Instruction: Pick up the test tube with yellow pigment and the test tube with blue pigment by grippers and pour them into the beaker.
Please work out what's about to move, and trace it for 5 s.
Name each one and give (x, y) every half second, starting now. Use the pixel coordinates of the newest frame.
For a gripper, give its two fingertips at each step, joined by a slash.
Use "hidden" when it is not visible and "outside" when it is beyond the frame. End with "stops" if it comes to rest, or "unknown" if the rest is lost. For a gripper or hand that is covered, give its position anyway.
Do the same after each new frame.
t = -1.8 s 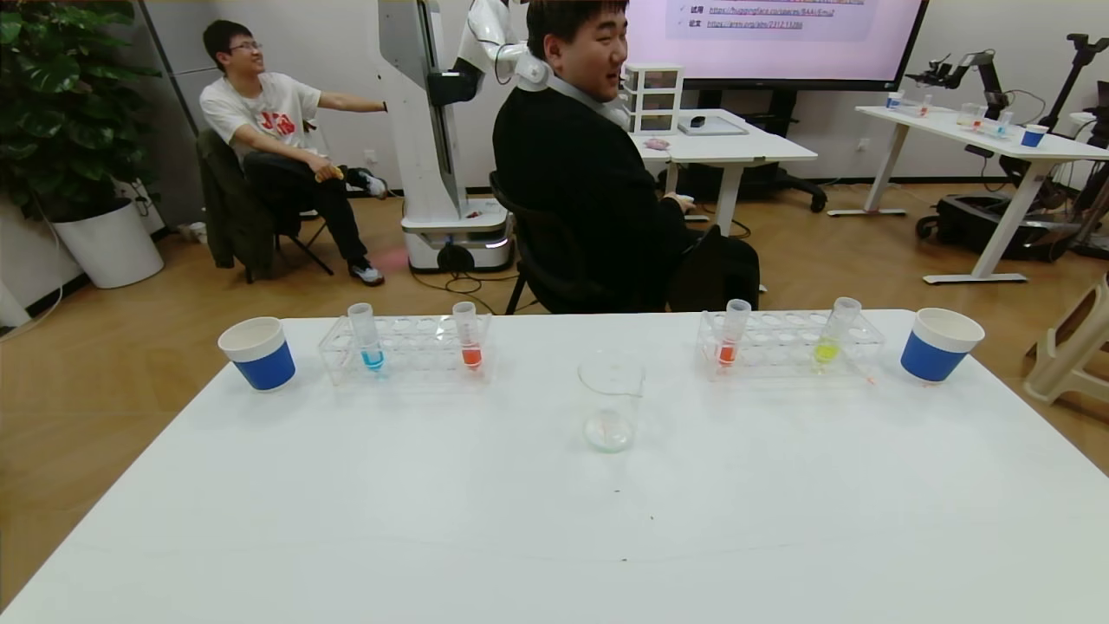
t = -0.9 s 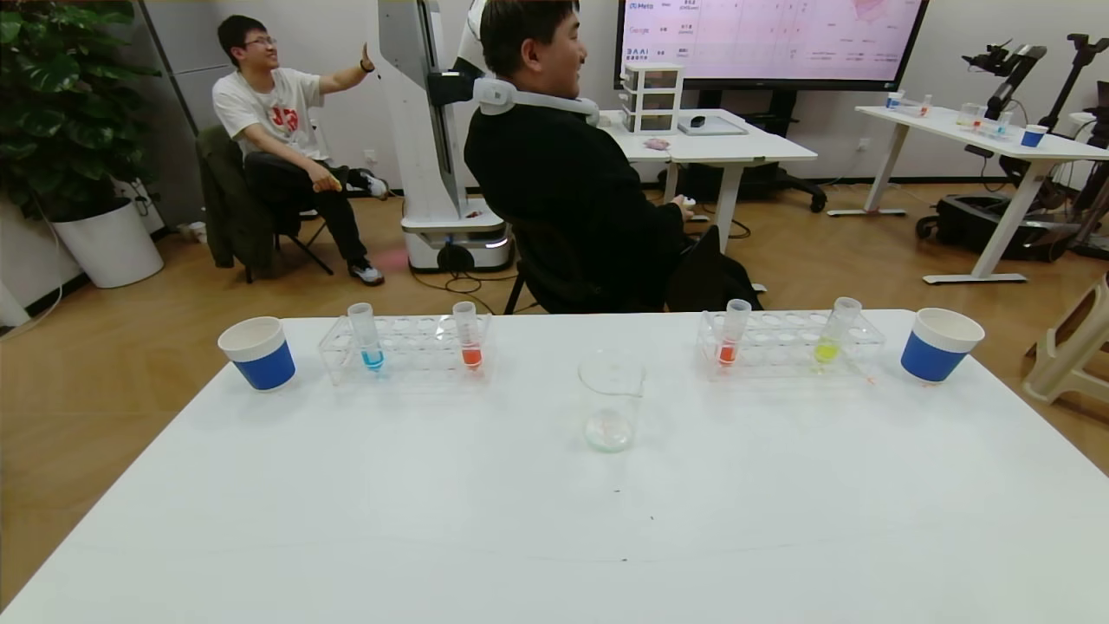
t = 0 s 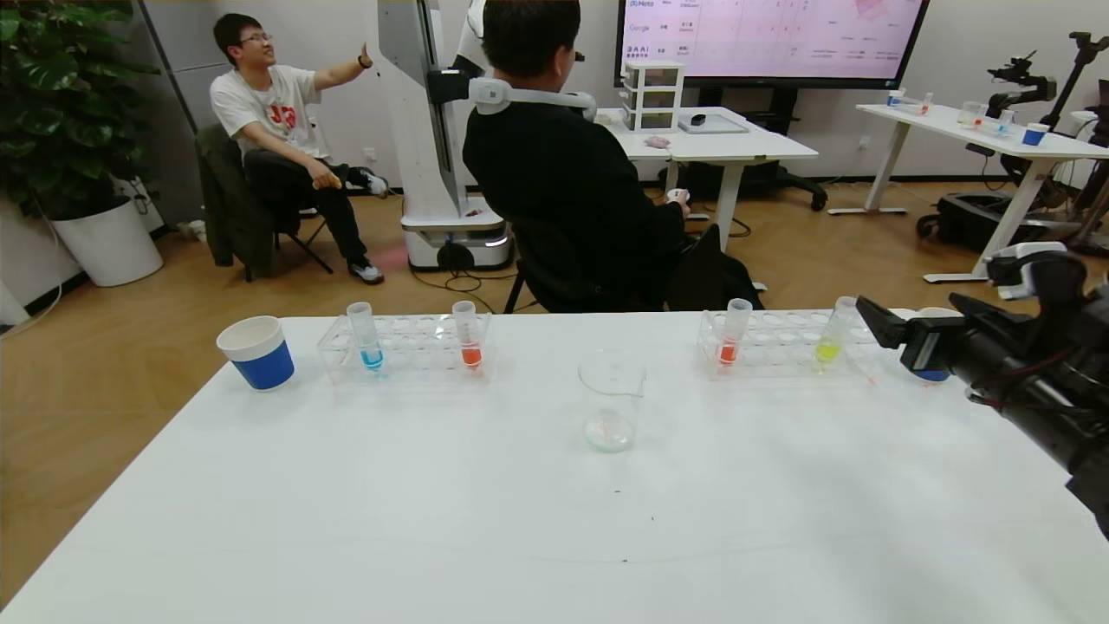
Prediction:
test tube with yellow pigment: (835, 335) (835, 335) (835, 335) (835, 335) (835, 335) (837, 324) (846, 295) (823, 272) (755, 246) (676, 244) (647, 261)
right gripper: (858, 298)/(951, 295) (820, 307)/(904, 304) (793, 309)/(870, 307) (794, 304)/(861, 303) (820, 300)/(854, 303) (820, 293)/(857, 296) (827, 263)/(866, 267) (803, 241)/(843, 243) (732, 217)/(772, 216) (645, 229)/(678, 212) (611, 260)/(632, 231)

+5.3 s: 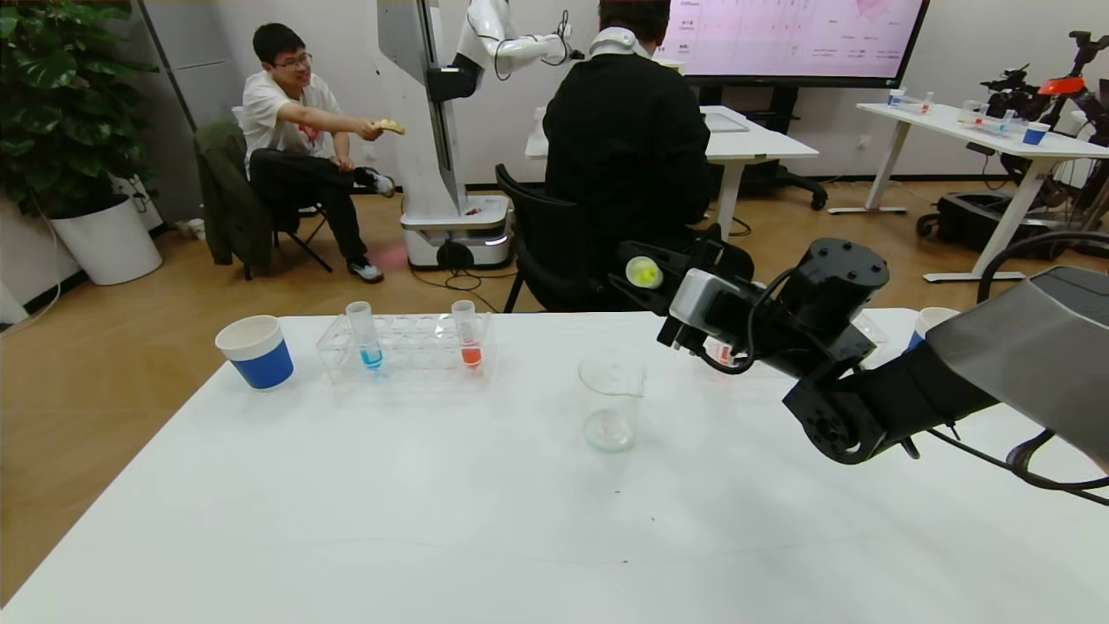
test tube with yellow pigment: (645, 272) (636, 290) (632, 301) (631, 306) (629, 311) (627, 311) (624, 310) (625, 305) (636, 292) (677, 263) (717, 234)
right gripper: (608, 277)/(624, 246) (602, 295)/(616, 263) (598, 308)/(609, 279) (597, 316)/(606, 289) (595, 324)/(602, 299) (592, 325)/(599, 302) (589, 324)/(595, 302) (591, 321)/(596, 299) (604, 309)/(612, 287) (645, 271)/(664, 249) (687, 233)/(716, 212)

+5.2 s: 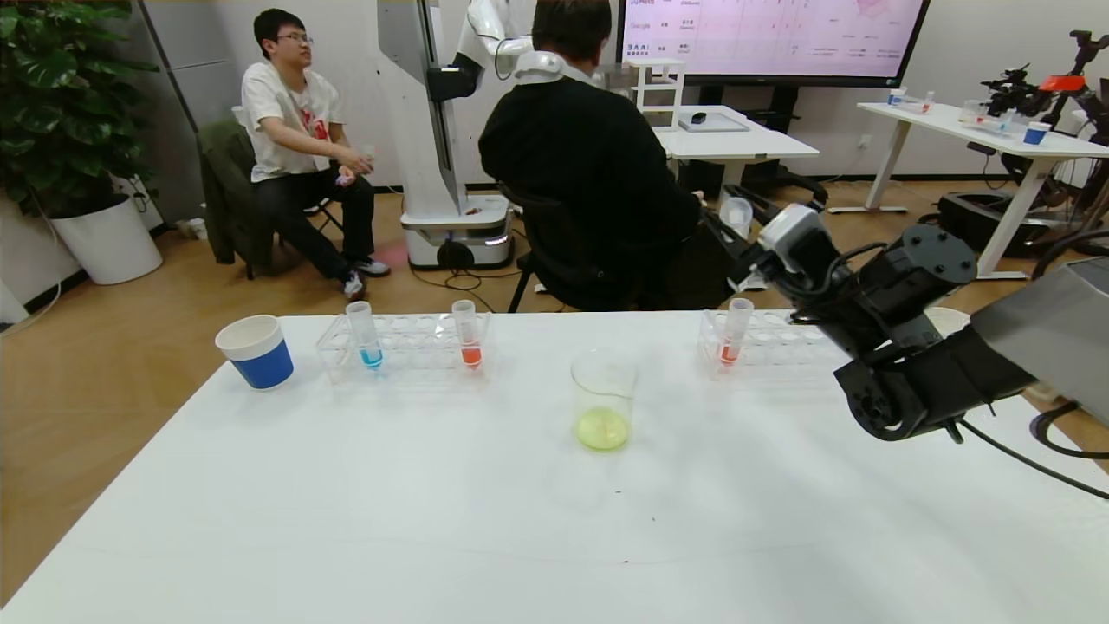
test tube with yellow pigment: (733, 222) (786, 244) (859, 277) (943, 252) (970, 283) (960, 298) (950, 314) (940, 330) (936, 337) stops
right gripper: (704, 218)/(736, 198) (767, 211)/(812, 209) (834, 245)/(877, 247) (924, 217)/(964, 216) (951, 248)/(995, 253) (938, 260)/(988, 264) (924, 272)/(982, 274) (911, 282)/(977, 284) (868, 253)/(954, 256) (822, 208)/(920, 206) outside

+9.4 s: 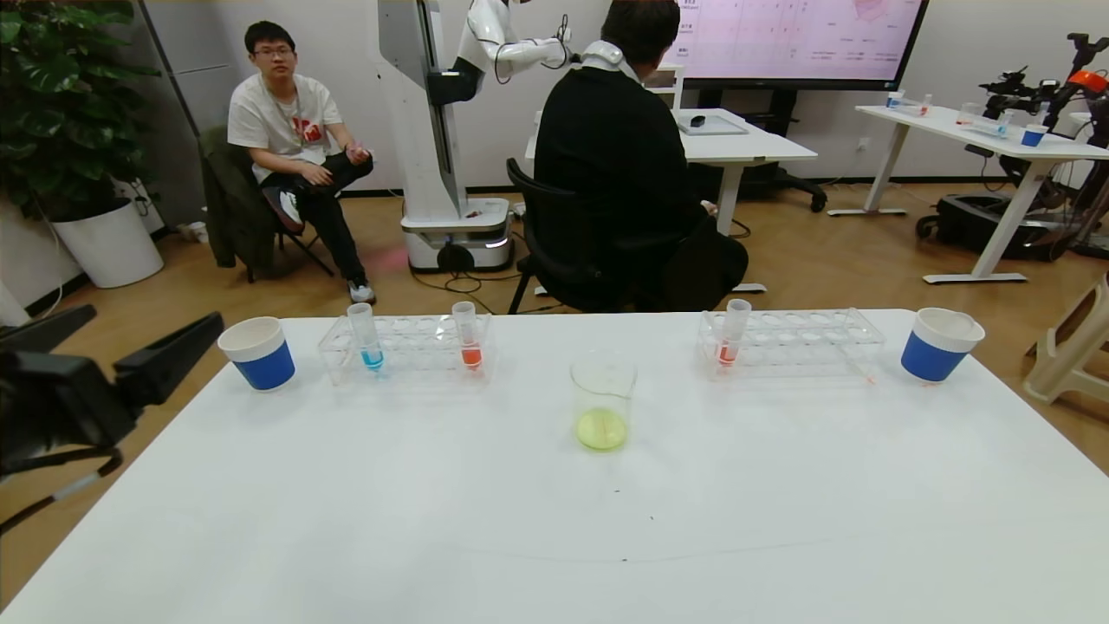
test tube with blue pigment: (366, 338) (366, 338) (366, 338) (366, 338) (366, 338) (365, 338) (364, 338) (362, 332) (353, 289) (386, 254) (448, 263)
left gripper: (94, 309)/(220, 315) (206, 322)/(309, 324) (281, 328)/(367, 328) (300, 324)/(380, 323) (318, 320)/(393, 319) (332, 319)/(391, 317) (341, 319)/(378, 317) (342, 313)/(371, 311) (327, 269)/(360, 265) (360, 230)/(394, 230) (429, 241)/(458, 251)

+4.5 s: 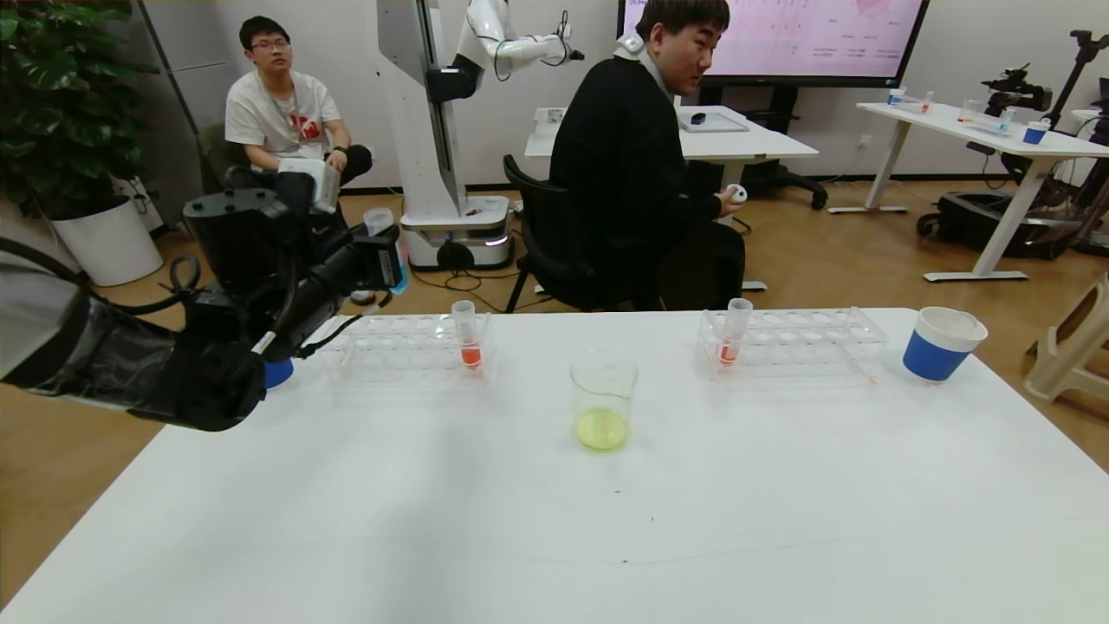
test tube with blue pigment: (388, 251) (452, 264) (516, 276) (576, 288) (578, 291) (580, 294) (583, 300) (585, 306) (583, 307) (579, 307) (581, 297)
left gripper: (362, 227)/(397, 227) (434, 242)/(463, 252) (506, 257)/(529, 278) (574, 271)/(591, 302) (581, 278)/(592, 308) (589, 285)/(593, 313) (593, 295)/(594, 321) (597, 305)/(596, 329) (595, 308)/(594, 331) (591, 310)/(591, 331) (594, 299)/(593, 324)

